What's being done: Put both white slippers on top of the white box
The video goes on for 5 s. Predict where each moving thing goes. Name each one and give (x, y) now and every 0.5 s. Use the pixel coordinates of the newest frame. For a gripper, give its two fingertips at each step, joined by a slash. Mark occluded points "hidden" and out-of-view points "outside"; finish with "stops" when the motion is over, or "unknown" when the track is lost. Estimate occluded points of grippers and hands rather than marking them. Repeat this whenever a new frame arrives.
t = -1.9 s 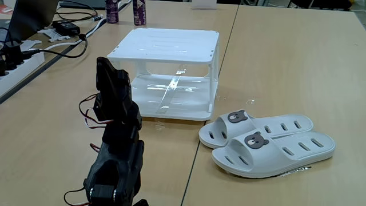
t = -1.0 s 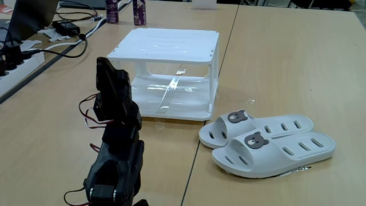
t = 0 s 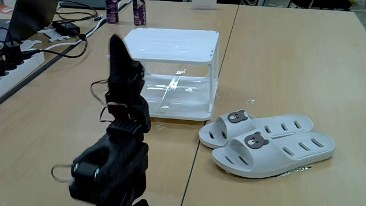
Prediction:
white bear slipper: (255, 129) (255, 129) (255, 129) (255, 129) (255, 129) (258, 129) (264, 130) (266, 121) (277, 84) (222, 59) (167, 34)
gripper: (114, 37)/(114, 37) (173, 62)/(173, 62) (178, 104)/(178, 104) (187, 106)/(185, 116) (216, 104)/(215, 114) (240, 107)/(239, 116) (257, 112)/(255, 121) (260, 109)/(259, 109) (272, 63)/(272, 63) outside outside

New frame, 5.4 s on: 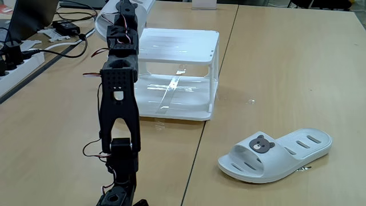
white bear slipper: (127, 15) (136, 18) (141, 28) (139, 38) stops
white bear slipper: (274, 156) (274, 156) (274, 156) (274, 156) (274, 156) (274, 156) (274, 156) (274, 156) (274, 156) (276, 155) (282, 147)
gripper: outside (143, 4)/(143, 4) (141, 3)/(140, 10) (143, 21)/(141, 32) (142, 19)/(140, 32) (134, 8)/(134, 10) (153, 80)/(153, 80) (212, 133)/(212, 133) (243, 138)/(241, 145) (272, 136)/(270, 143) (279, 134)/(279, 135)

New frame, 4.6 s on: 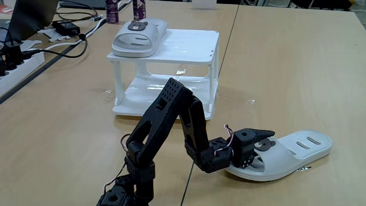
white bear slipper: (276, 155) (284, 144) (287, 82) (224, 34) (210, 29) (197, 27) (187, 30) (185, 35) (183, 39) stops
gripper: (276, 133)/(274, 140) (287, 124)/(287, 124) (290, 56)/(290, 56) (219, 7)/(219, 7) outside (197, 6)/(197, 6) (183, 8)/(183, 8) (181, 15)/(181, 15) (181, 23)/(179, 33) (179, 21)/(177, 31) (174, 18)/(172, 29)

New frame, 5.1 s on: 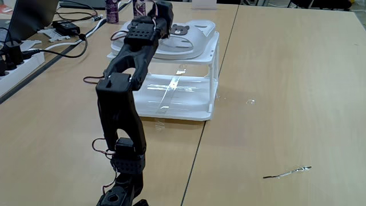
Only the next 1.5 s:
gripper: (172, 11)/(170, 19) outside (127, 28)/(127, 28) (101, 63)/(101, 63)

